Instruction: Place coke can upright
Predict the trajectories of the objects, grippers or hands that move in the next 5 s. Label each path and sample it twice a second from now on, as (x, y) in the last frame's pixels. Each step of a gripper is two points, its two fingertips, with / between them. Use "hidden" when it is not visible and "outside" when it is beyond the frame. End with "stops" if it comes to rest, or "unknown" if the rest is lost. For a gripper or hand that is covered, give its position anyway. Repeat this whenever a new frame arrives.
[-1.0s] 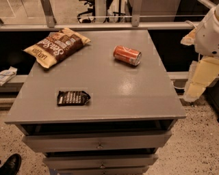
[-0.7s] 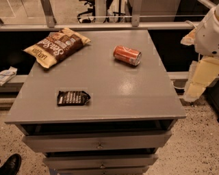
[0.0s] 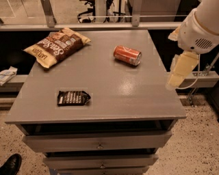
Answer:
red coke can: (127, 55) (127, 55) (127, 55) (129, 54) (131, 53) (132, 52) (134, 51) (133, 44) (130, 34) (128, 38) (125, 42)
robot gripper with yellow fingers: (170, 88)/(170, 77) (147, 72)/(150, 63) (125, 57)/(130, 50) (119, 60)/(128, 50) (114, 63)/(127, 50) (117, 59)/(127, 48) (121, 55)/(128, 47) (118, 46)/(124, 37) (115, 32)/(119, 22) (115, 35)/(118, 24) (115, 38)/(118, 27)

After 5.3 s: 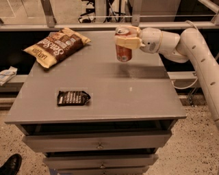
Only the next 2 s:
red coke can: (124, 45) (123, 50) (123, 55) (123, 56) (123, 58)
robot gripper with yellow fingers: (115, 40)/(117, 29) (115, 46)/(118, 34) (115, 51)/(117, 40) (119, 59)/(120, 39) (124, 68)/(123, 39)

